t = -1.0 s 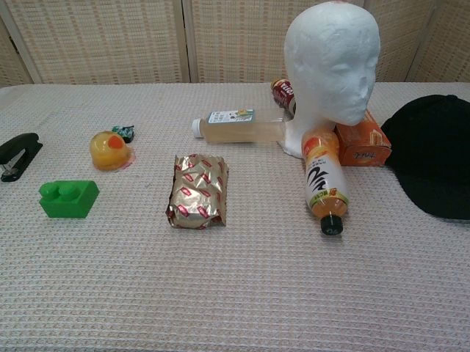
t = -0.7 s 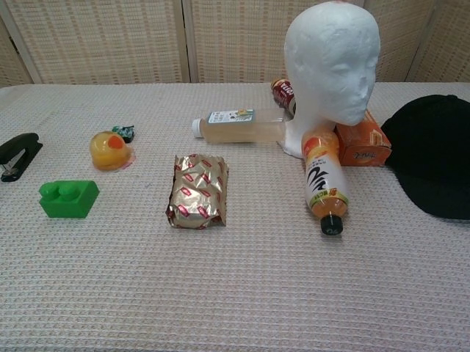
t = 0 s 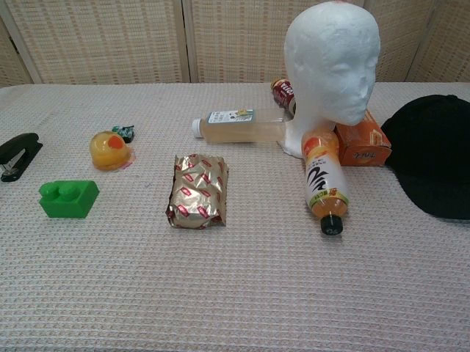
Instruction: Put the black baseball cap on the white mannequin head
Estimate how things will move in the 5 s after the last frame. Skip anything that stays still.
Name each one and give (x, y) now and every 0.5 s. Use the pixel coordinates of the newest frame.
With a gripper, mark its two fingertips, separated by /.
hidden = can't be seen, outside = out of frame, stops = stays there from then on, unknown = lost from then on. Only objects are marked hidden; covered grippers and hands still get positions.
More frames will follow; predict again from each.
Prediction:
black baseball cap: (439, 154) (439, 154) (439, 154) (439, 154) (438, 151) (433, 132) (438, 105) (460, 88) (417, 40) (366, 11) (340, 21)

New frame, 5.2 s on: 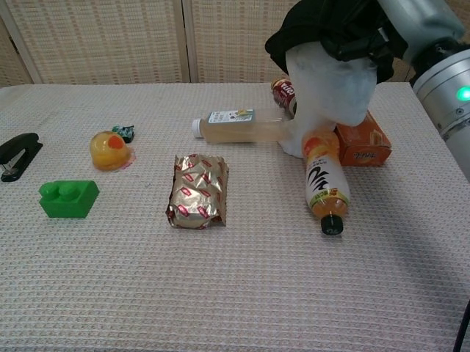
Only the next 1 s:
robot gripper: (322, 38)/(322, 32) (336, 65)/(358, 34) (436, 65)/(448, 9)

